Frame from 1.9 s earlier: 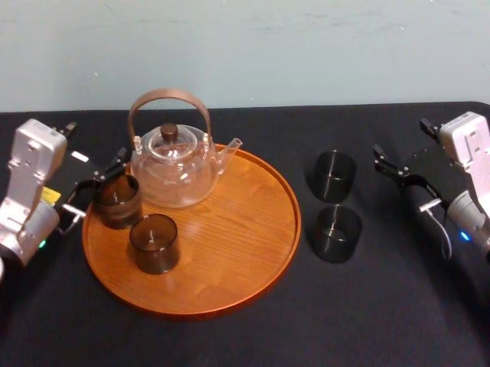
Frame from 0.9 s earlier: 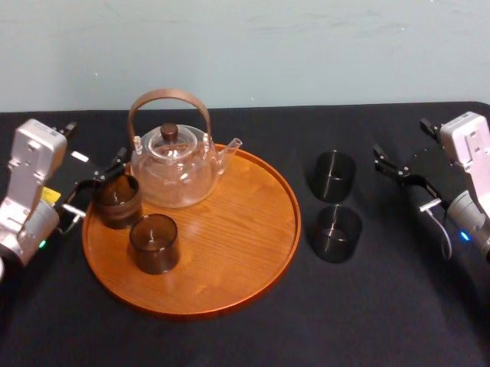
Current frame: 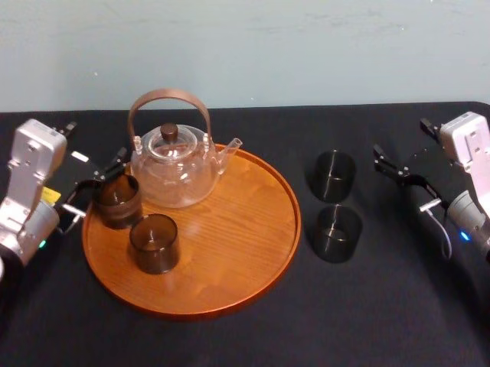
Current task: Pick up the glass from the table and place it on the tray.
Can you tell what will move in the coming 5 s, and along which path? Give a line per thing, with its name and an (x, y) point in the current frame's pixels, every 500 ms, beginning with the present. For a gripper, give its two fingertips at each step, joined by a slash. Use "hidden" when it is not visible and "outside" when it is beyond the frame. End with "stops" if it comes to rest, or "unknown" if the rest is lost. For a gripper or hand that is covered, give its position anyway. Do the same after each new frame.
robot's right gripper: (378, 145)/(422, 122) (379, 145)/(422, 122) (382, 143)/(425, 122) (383, 166)/(423, 143) (379, 211)/(412, 179) (373, 247)/(399, 209) (363, 249)/(389, 212) (351, 243)/(377, 211) (343, 241)/(369, 211) (333, 238)/(357, 206) (321, 238)/(344, 205)

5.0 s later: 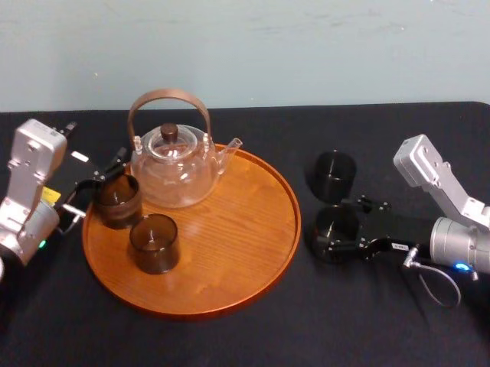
smoky glass cup: (335, 234) (336, 234) (336, 234) (336, 224) (320, 207) (278, 210) (248, 225) (239, 242) (237, 249) stops
robot's right gripper: (320, 238)/(344, 205) (322, 236)/(343, 206) (322, 235)/(344, 206) (324, 228)/(345, 197) (314, 210)/(332, 175) (270, 214)/(286, 176) (235, 231)/(250, 192) (227, 250)/(242, 211) (225, 256)/(239, 219) stops

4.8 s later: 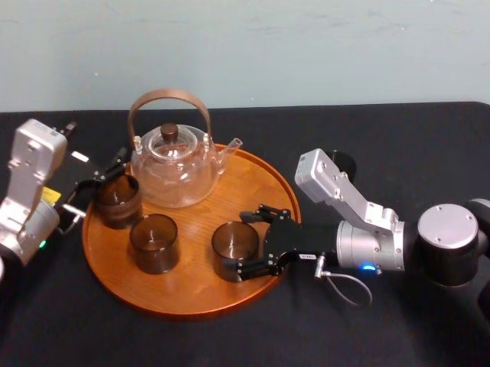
robot's right gripper: (225, 259)/(241, 217) (225, 259)/(241, 217) (237, 261)/(252, 219) (281, 260)/(297, 217) (325, 231)/(348, 195) (344, 206)/(374, 178) (348, 193)/(380, 169) (338, 187)/(370, 165) (326, 182)/(356, 160) (316, 176)/(346, 154) (315, 176)/(345, 154)

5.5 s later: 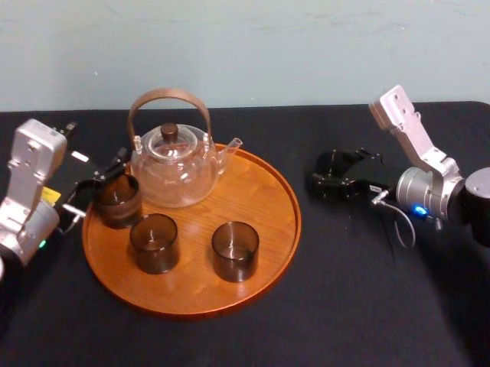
smoky glass cup: (333, 176) (332, 168) (306, 161) (272, 171) (258, 185) (255, 196) stops
robot's right gripper: (317, 175)/(344, 154) (318, 171)/(345, 149) (292, 157)/(315, 129) (253, 175)/(273, 143) (241, 193)/(259, 161) (240, 201)/(259, 171) (241, 201)/(260, 171) (240, 203)/(261, 170) (242, 203)/(263, 170) (277, 205)/(299, 172) (319, 195)/(345, 164)

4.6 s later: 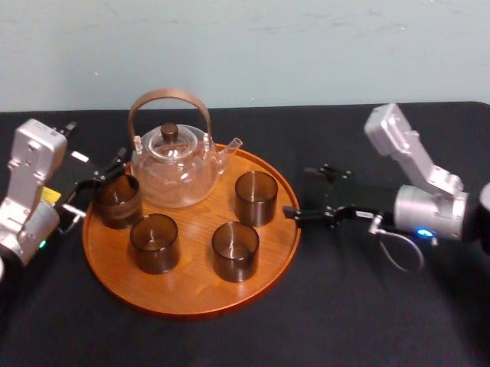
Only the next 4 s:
robot's right gripper: (285, 207)/(307, 174) (326, 186)/(354, 156) (346, 157)/(384, 136) (342, 170)/(379, 150) stops

